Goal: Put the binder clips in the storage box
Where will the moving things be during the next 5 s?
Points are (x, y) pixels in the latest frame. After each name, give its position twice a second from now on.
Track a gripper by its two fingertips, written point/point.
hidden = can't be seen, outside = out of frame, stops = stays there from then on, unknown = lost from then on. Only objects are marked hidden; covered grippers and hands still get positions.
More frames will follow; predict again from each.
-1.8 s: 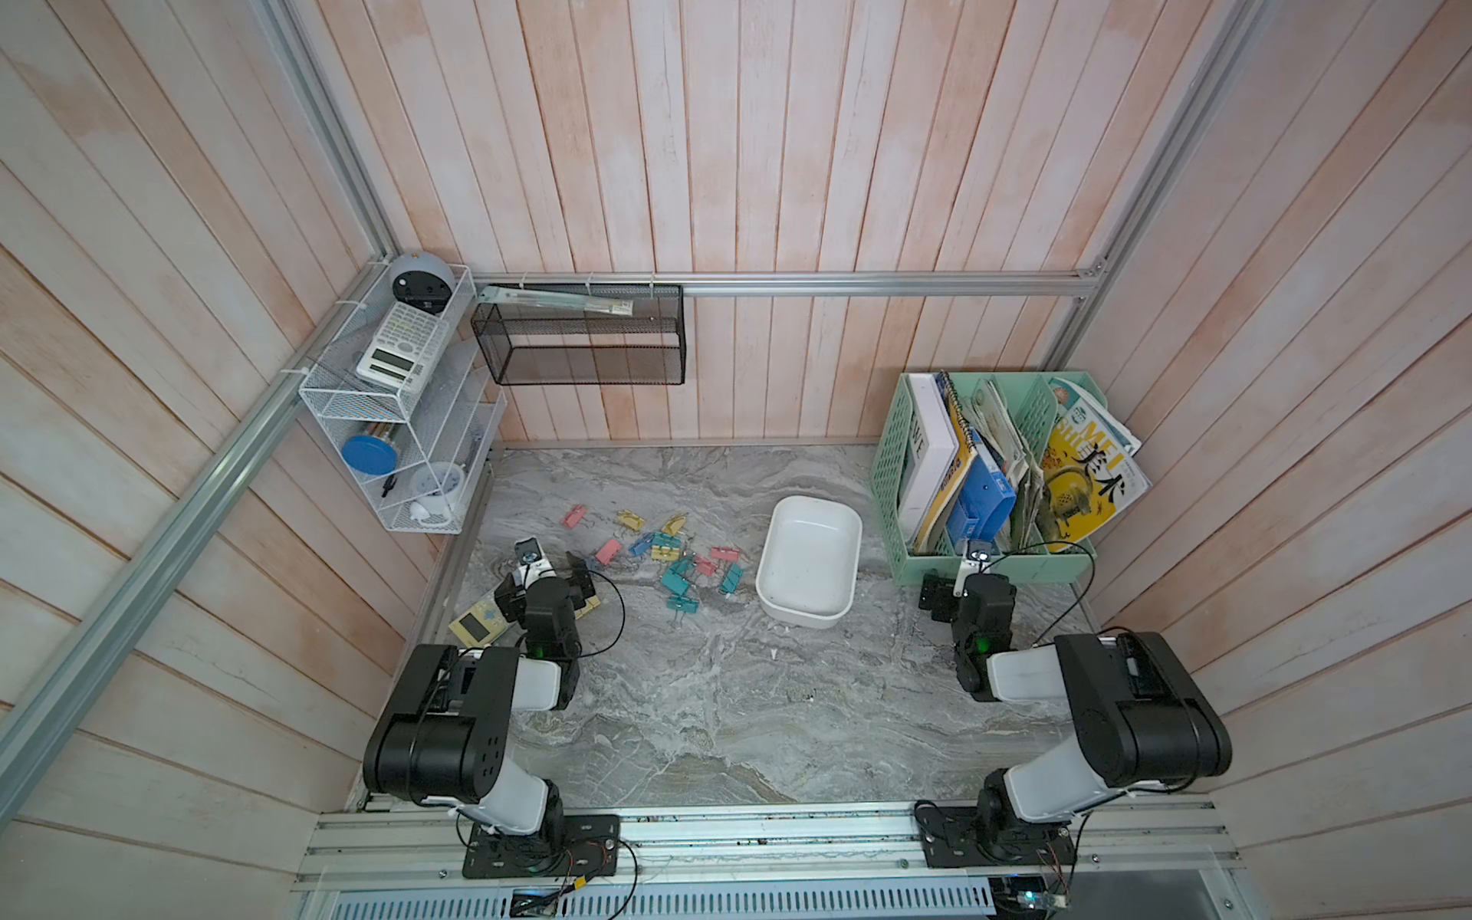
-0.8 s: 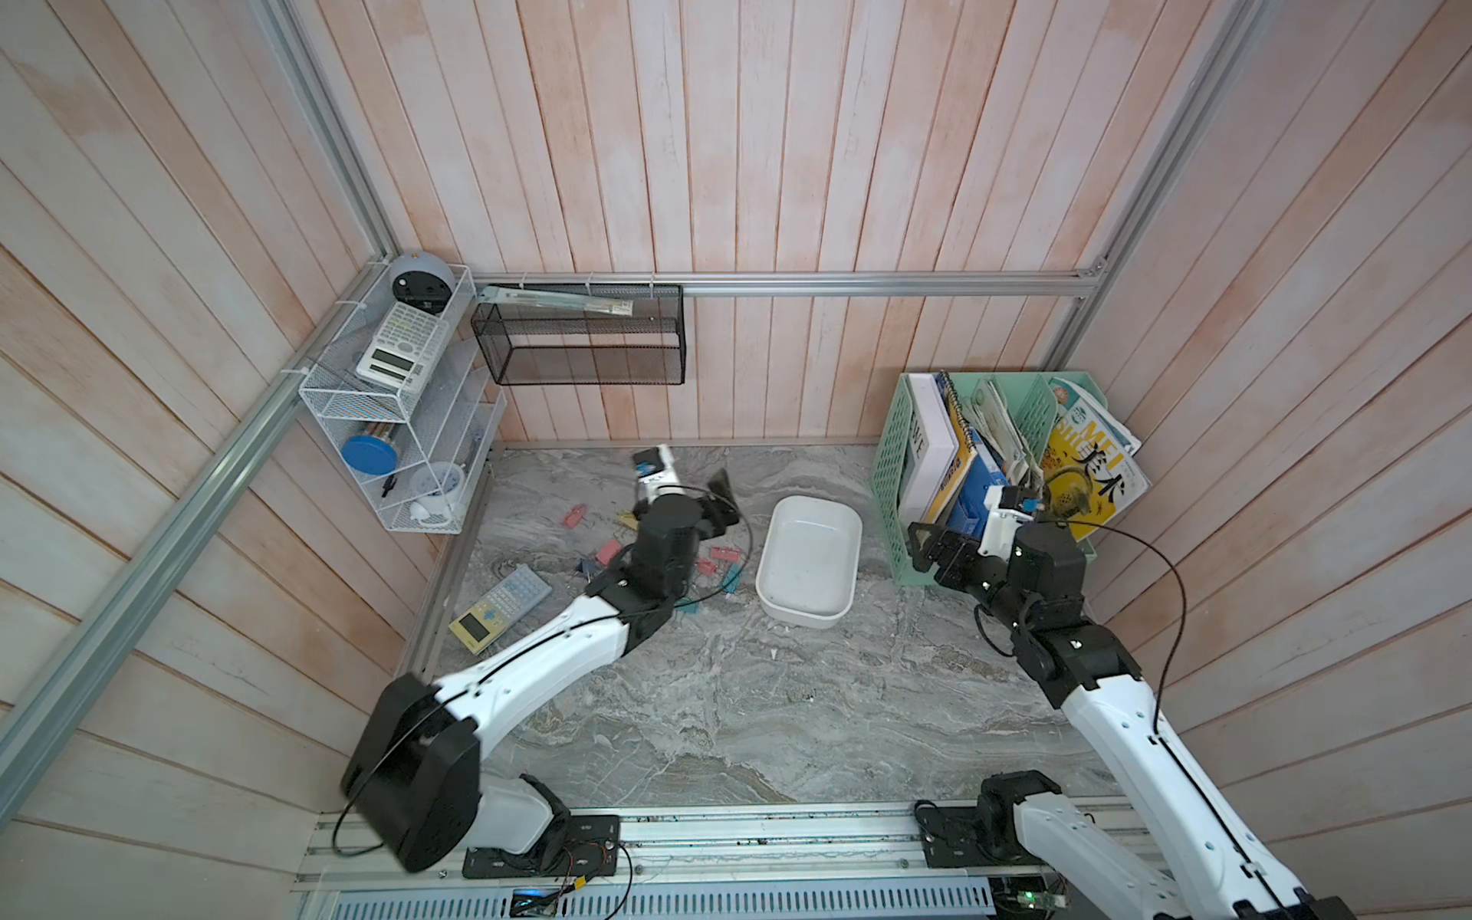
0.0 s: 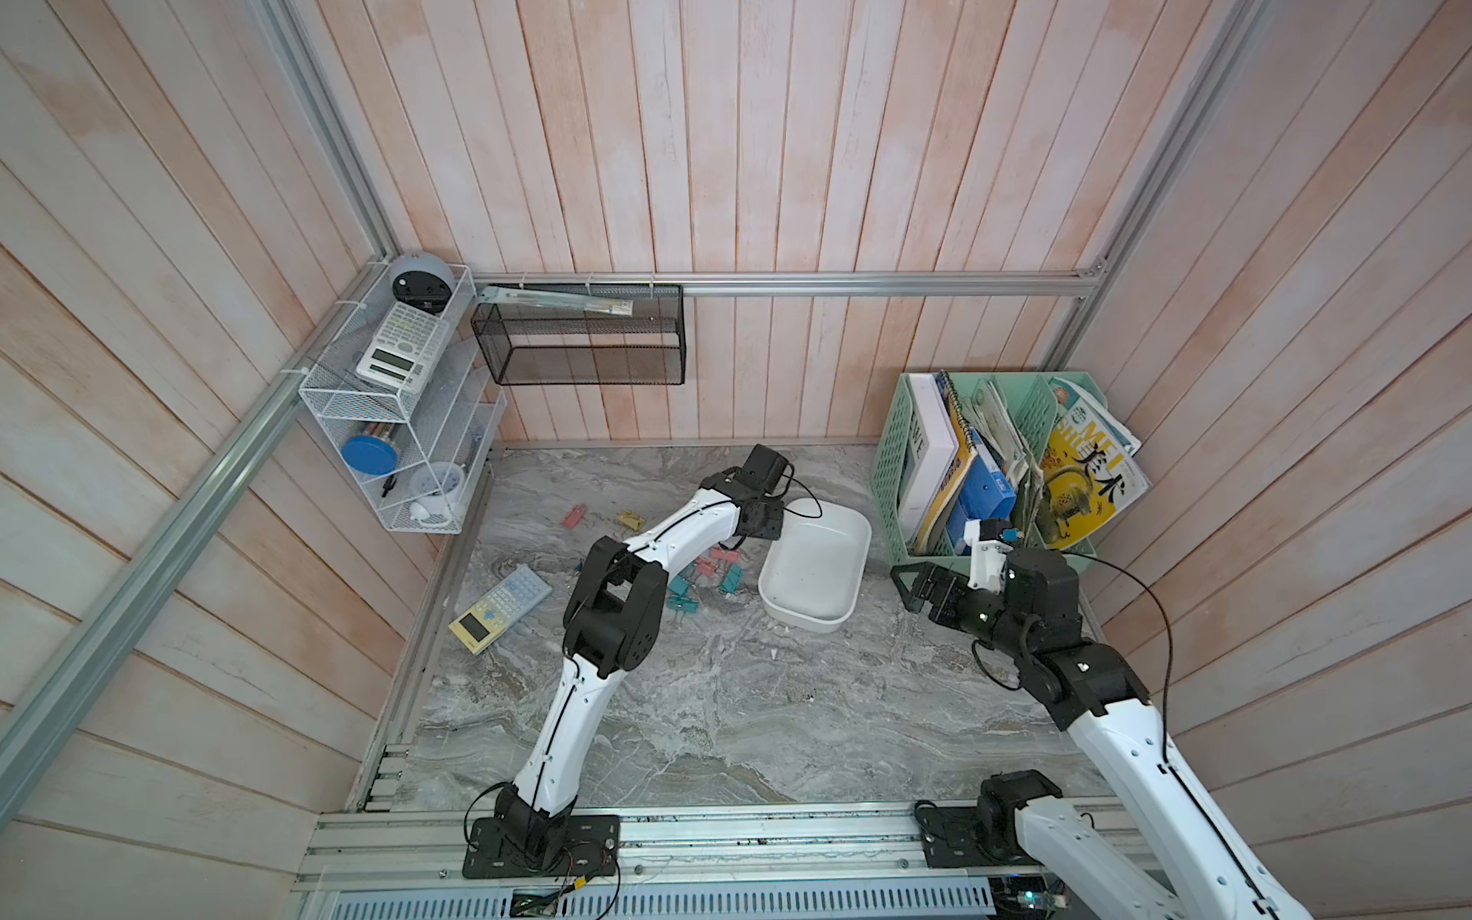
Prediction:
white storage box: (814, 566) (819, 568) (830, 573) (826, 573) (786, 643) (776, 674) stops
robot's left gripper: (750, 522)/(775, 525) (772, 553)/(774, 554) (756, 514)/(785, 523) (786, 548)/(795, 552) (772, 598)/(774, 601) (770, 629)/(771, 633) (759, 556)/(781, 588) (560, 561)/(608, 534) (550, 590)/(596, 557) (564, 584)/(614, 557) (565, 583)/(616, 558)
robot's right gripper: (892, 570)/(936, 586) (893, 578)/(938, 593) (894, 575)/(939, 589) (895, 576)/(939, 589) (890, 582)/(933, 592) (849, 597)/(895, 597) (832, 581)/(881, 579) (731, 588)/(770, 574) (711, 568)/(739, 560) (709, 561)/(716, 559) (732, 566)/(734, 565)

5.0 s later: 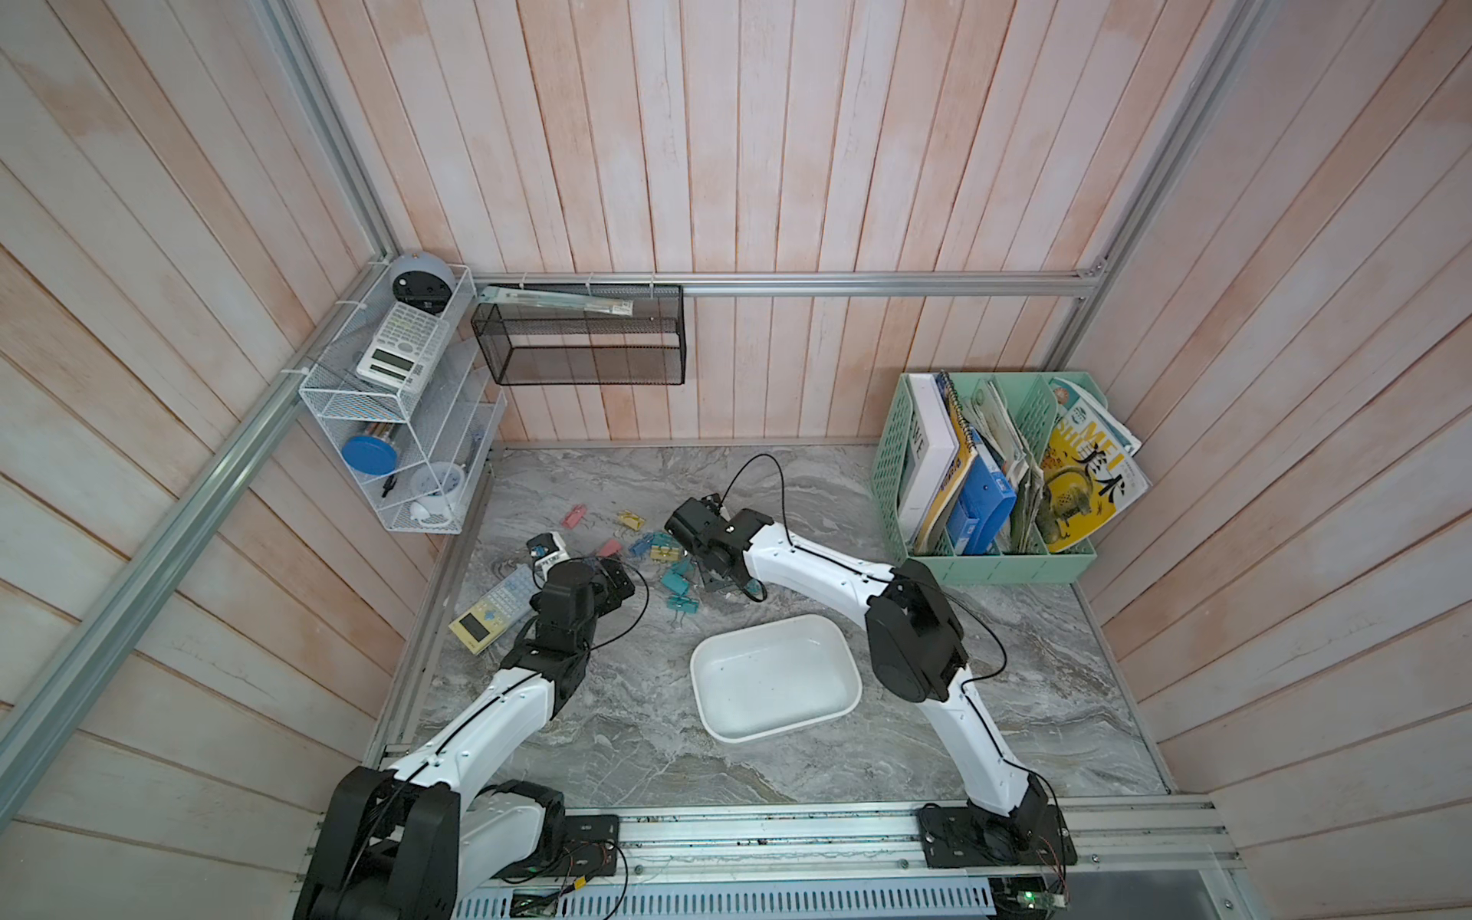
teal binder clip: hidden hidden (704, 644) hidden (734, 662) (736, 666) (731, 671) (725, 677) stops
robot's right gripper: (732, 566)/(734, 565) (748, 561)/(751, 561) (709, 636)/(711, 635) (721, 666)/(722, 666) (744, 650)/(768, 654) (734, 663)/(750, 672) (728, 674)/(730, 675) (708, 686)/(717, 685) (742, 608)/(768, 602) (740, 542)/(765, 549) (718, 543)/(735, 565)

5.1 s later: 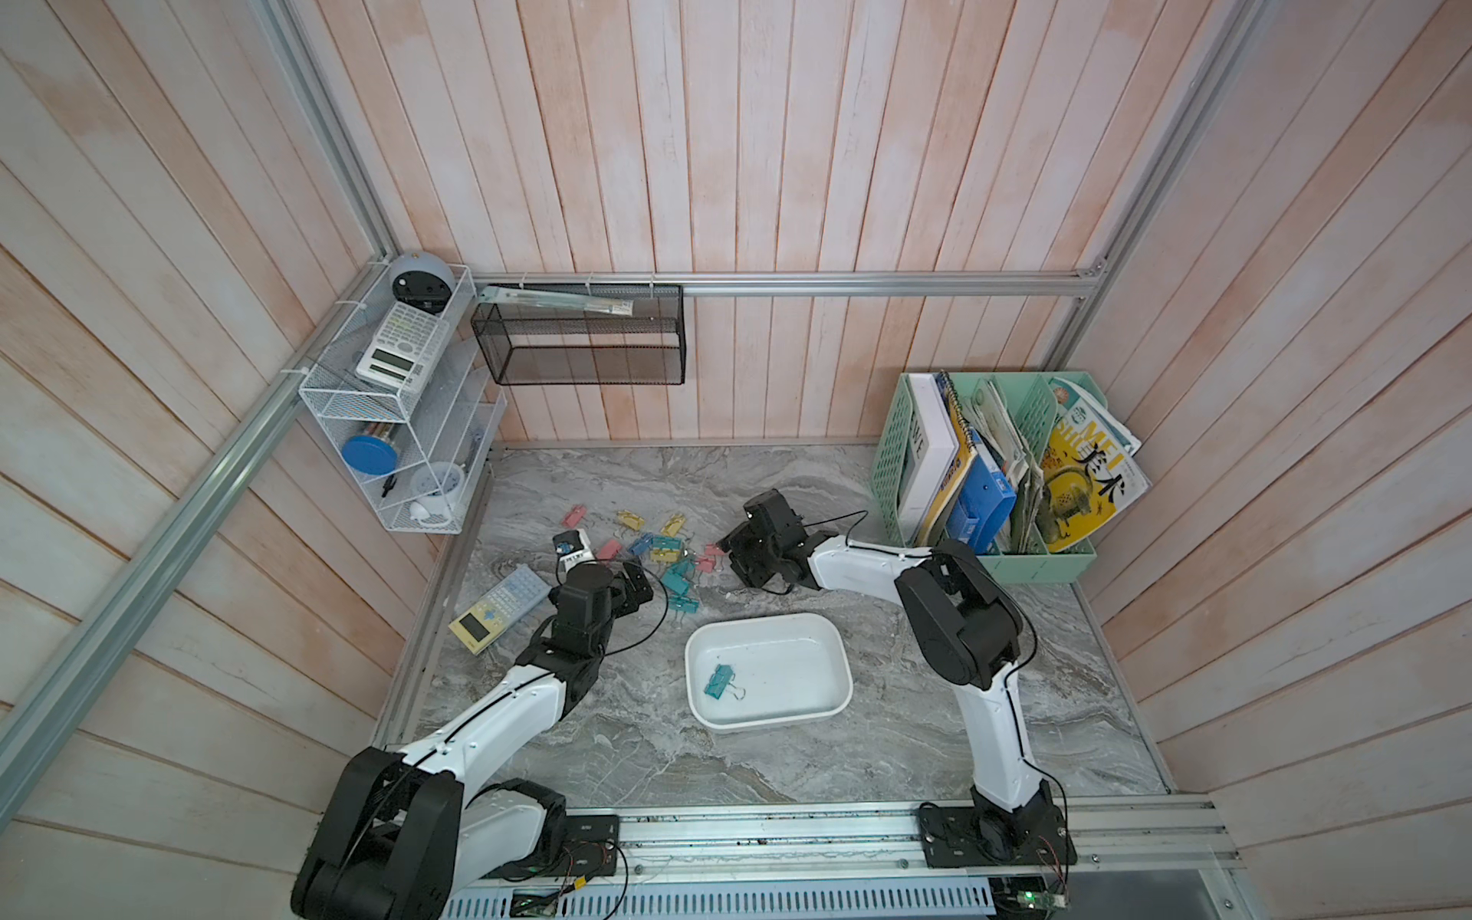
pink binder clip: (720, 552) (722, 553) (728, 584) (729, 639) (719, 662) stops
teal binder clip: (683, 603) (683, 603) (683, 603) (683, 603) (683, 603) (683, 603) (683, 603) (683, 603) hidden hidden (690, 568)
robot's left gripper: (584, 578)/(638, 560) (585, 579)/(638, 560) (590, 578)/(645, 563) (622, 571)/(679, 572) (618, 567)/(676, 568) (608, 565)/(666, 563) (602, 567)/(660, 560) (557, 587)/(612, 560) stops
robot's right gripper: (716, 543)/(730, 566) (714, 547)/(715, 548) (748, 547)/(750, 548) (747, 674)/(749, 673) (726, 666)/(728, 665) (717, 661)/(719, 661) (718, 618)/(735, 618) (680, 588)/(699, 598) (660, 590)/(686, 608) (671, 608)/(676, 612) (675, 604)/(677, 606)

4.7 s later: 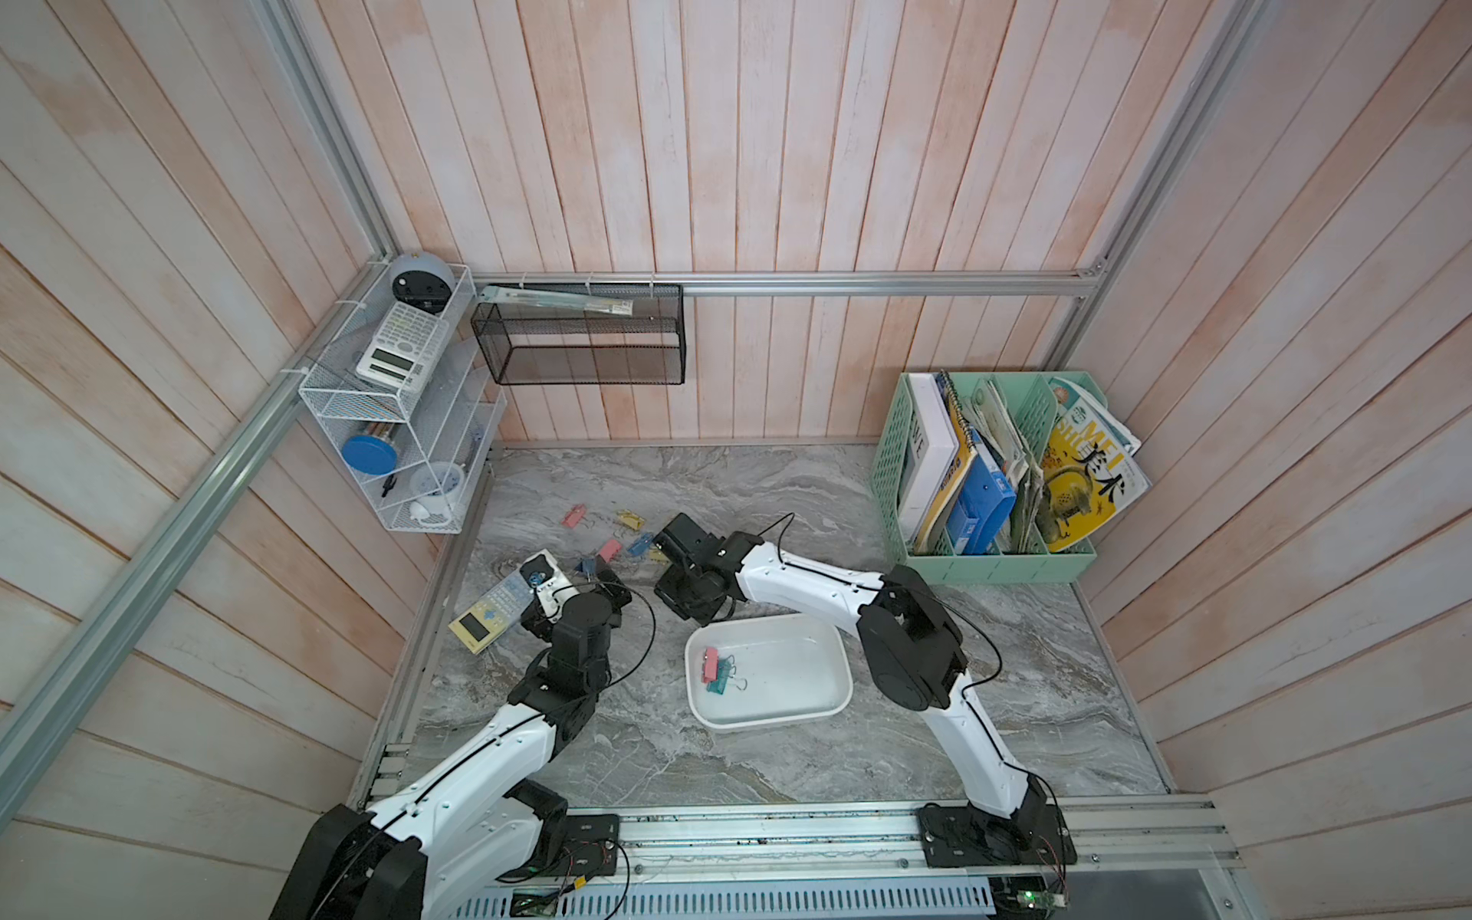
teal binder clip: hidden (690, 568) (764, 626) (743, 673) (727, 711) stops
robot's left gripper: (545, 590)/(600, 559) (567, 580)/(623, 559) (593, 570)/(650, 562) (598, 574)/(655, 567) (592, 576)/(649, 567) (539, 575)/(579, 547) (553, 586)/(569, 571) (562, 582)/(577, 567) (572, 585)/(576, 581) (572, 604)/(599, 585) (570, 576)/(596, 568)
robot's right gripper: (669, 606)/(670, 608) (692, 587)/(695, 588) (767, 651)/(769, 651) (746, 723)/(748, 722) (734, 713)/(751, 707) (798, 610)/(841, 603) (798, 603)/(839, 603) (794, 598)/(833, 600) (790, 600)/(828, 604) stops

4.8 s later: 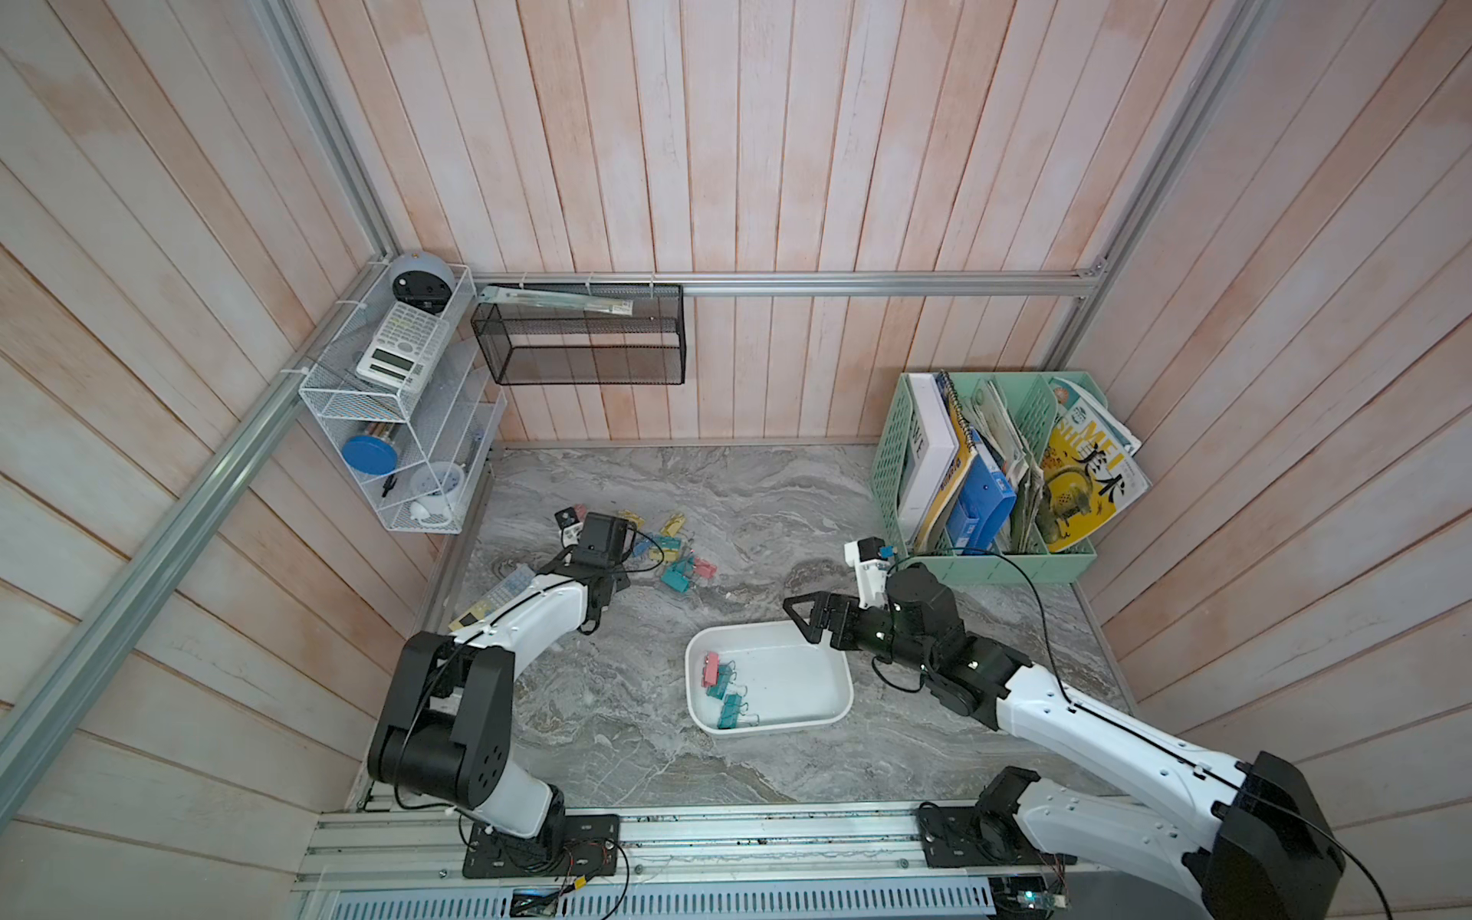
yellow binder clip: hidden (591, 607) (586, 607) hidden hidden hidden (708, 708) stops
robot's left gripper: (578, 581)/(603, 571) (572, 587)/(592, 581) (579, 589)/(582, 588) (645, 559)/(646, 558) (741, 641)/(743, 642) (708, 680)/(710, 680) (664, 630)/(682, 626) (578, 585)/(607, 571) (587, 585)/(637, 569) stops
robot's right gripper: (784, 604)/(821, 607) (784, 604)/(821, 608) (784, 604)/(821, 608) (819, 566)/(848, 588) (839, 567)/(863, 588) (824, 580)/(851, 600) (783, 571)/(819, 578) (704, 567)/(741, 562) (669, 560)/(696, 555) (671, 547)/(673, 547) (694, 545)/(696, 544)

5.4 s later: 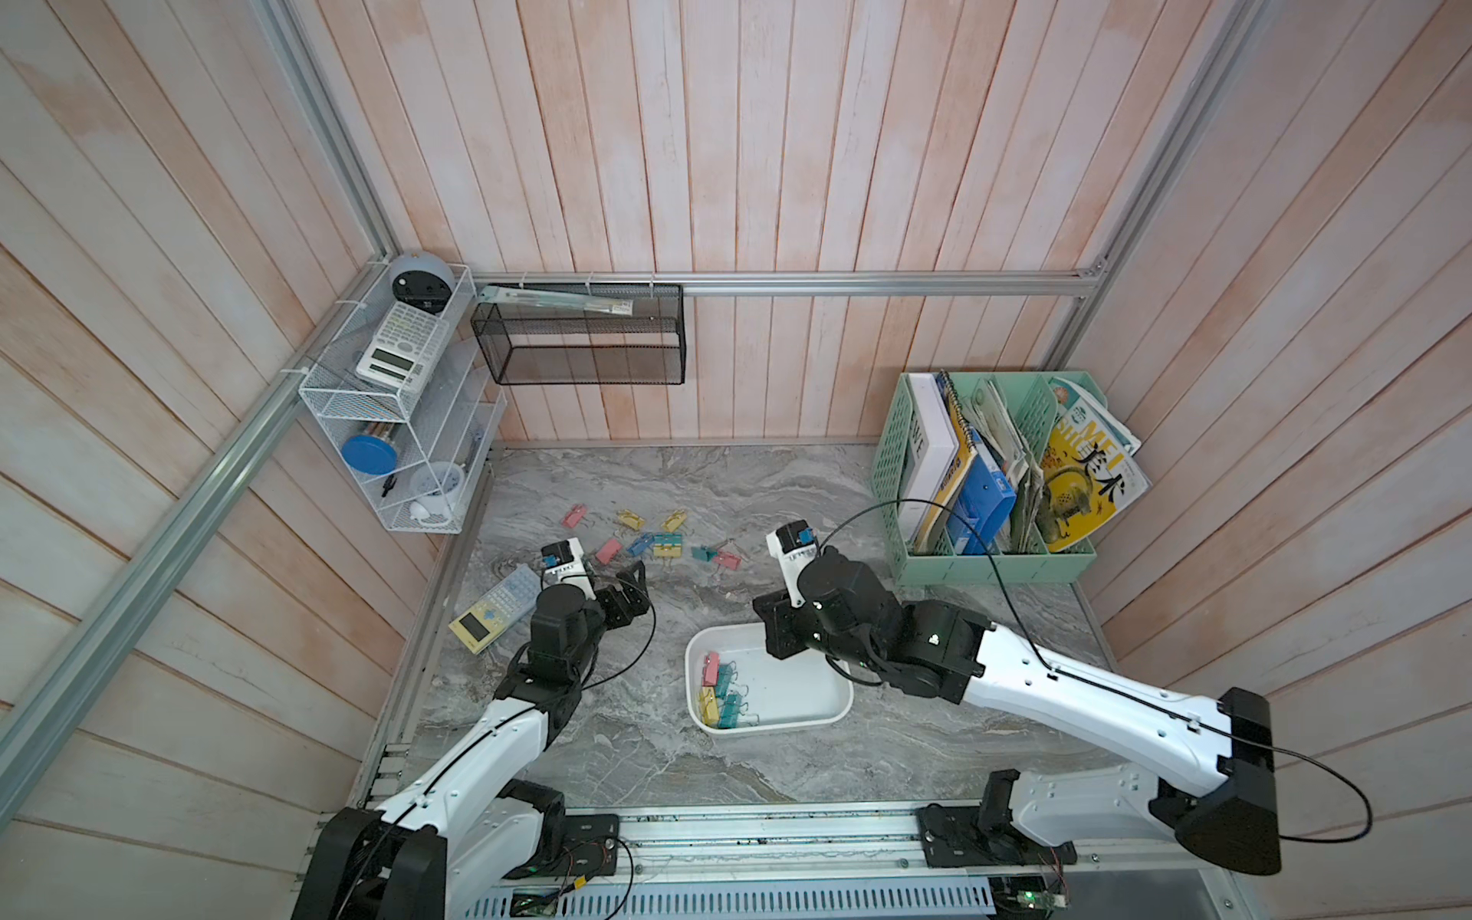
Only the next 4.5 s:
pink binder clip: (727, 559) (727, 559) (727, 559) hidden hidden hidden hidden hidden (750, 596) (757, 688)
robot's right gripper: (755, 604)/(757, 603) (743, 653)/(746, 652) (700, 649)/(720, 646) (727, 524)/(748, 529) (701, 564)/(733, 557) (703, 556)/(723, 540) (718, 565)/(722, 561) (720, 585)/(722, 583) (761, 604)/(764, 603) (767, 691)/(770, 692)

